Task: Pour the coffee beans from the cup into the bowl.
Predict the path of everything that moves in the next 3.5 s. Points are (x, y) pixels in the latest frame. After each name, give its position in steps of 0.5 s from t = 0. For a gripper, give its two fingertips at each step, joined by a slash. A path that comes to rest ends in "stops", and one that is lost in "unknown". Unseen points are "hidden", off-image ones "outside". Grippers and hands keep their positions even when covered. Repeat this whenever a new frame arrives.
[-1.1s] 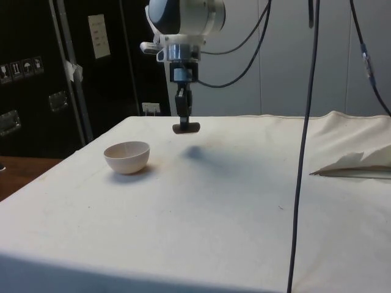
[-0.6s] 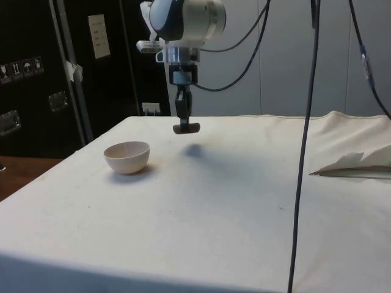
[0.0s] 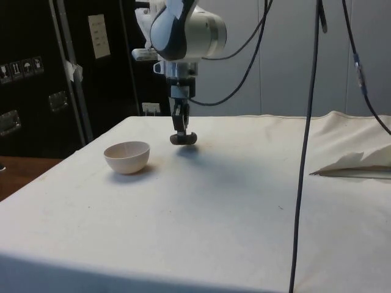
small brown cup: (183, 139) (185, 142) (184, 144) (184, 146) stops
robot gripper: (181, 140)/(184, 136) (182, 143)/(185, 139) (182, 145)/(185, 141) (180, 147)/(185, 143) (178, 147)/(185, 139) (176, 141)/(184, 129) (173, 128)/(184, 120) (172, 118)/(184, 115)

